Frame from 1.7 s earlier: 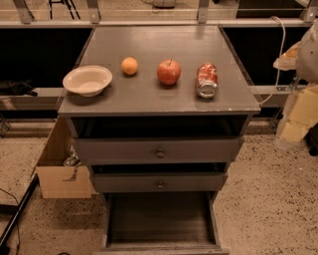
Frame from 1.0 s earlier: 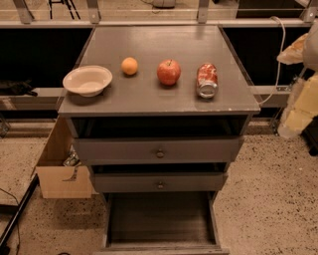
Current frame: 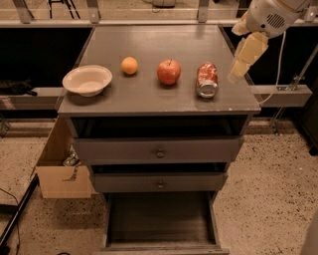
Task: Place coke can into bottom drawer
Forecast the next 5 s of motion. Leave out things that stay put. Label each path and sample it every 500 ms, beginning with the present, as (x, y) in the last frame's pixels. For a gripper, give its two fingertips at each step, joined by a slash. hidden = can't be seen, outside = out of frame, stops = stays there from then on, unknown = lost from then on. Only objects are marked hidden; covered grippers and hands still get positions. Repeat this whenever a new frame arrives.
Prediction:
robot gripper with yellow fingers: (232, 30)/(233, 80) (231, 30)/(231, 80) (227, 30)/(230, 78) (220, 27)/(230, 74) (214, 14)/(230, 65) (214, 15)/(230, 65) (216, 13)/(232, 65) (220, 19)/(242, 68) (215, 25)/(245, 72) (211, 29)/(246, 74) (207, 31)/(245, 74)

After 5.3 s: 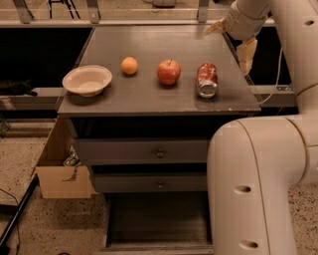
red coke can: (207, 80) (207, 80) (207, 80) (207, 80) (208, 80) (206, 80) (201, 80) (201, 80) (197, 79) (199, 79) (202, 80)
robot gripper with yellow fingers: (203, 34)/(245, 74) (191, 46)/(239, 77) (177, 56)/(227, 78) (177, 58)/(227, 79) (177, 60)/(227, 81) (180, 63)/(223, 82) (187, 69)/(213, 81) (188, 70)/(212, 80) (185, 69)/(208, 78) (187, 69)/(209, 78) (190, 69)/(213, 79)

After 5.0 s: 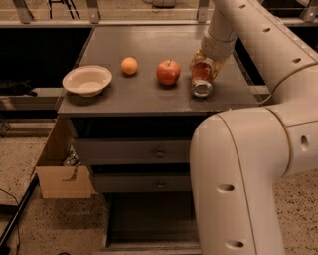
red coke can: (202, 80) (206, 79) (213, 78) (224, 93) (236, 118) (236, 131) (236, 143) (224, 159) (207, 195) (195, 208) (187, 212)
robot gripper with yellow fingers: (190, 69)/(213, 79) (195, 67)/(218, 78) (201, 63)/(226, 76) (212, 74)/(238, 91) (225, 96)/(250, 118) (226, 108)/(250, 130) (226, 120)/(250, 142) (217, 136)/(238, 160) (203, 173)/(220, 198) (193, 187)/(208, 211) (186, 194)/(199, 216)

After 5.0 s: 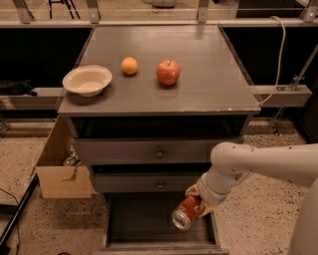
red coke can: (187, 212) (185, 211) (182, 214) (183, 215) (186, 216) (185, 212) (184, 211) (183, 214) (185, 217) (183, 216) (180, 216)
robot gripper with yellow fingers: (186, 194)/(199, 216) (182, 194)/(195, 216) (179, 197)/(192, 218) (180, 200)/(191, 220) (185, 202)/(192, 223) (186, 200)/(191, 221) (186, 200)/(190, 221) (185, 203)/(188, 223) (187, 206)/(190, 226) (186, 205)/(188, 225) (184, 206)/(185, 225)

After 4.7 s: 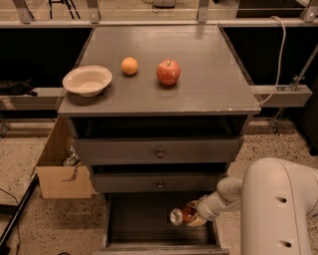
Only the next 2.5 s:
red coke can: (183, 216) (178, 216) (176, 217) (176, 218) stops
robot gripper with yellow fingers: (186, 205)/(188, 225) (182, 206)/(184, 225) (182, 208)/(182, 227) (182, 209)/(181, 228) stops

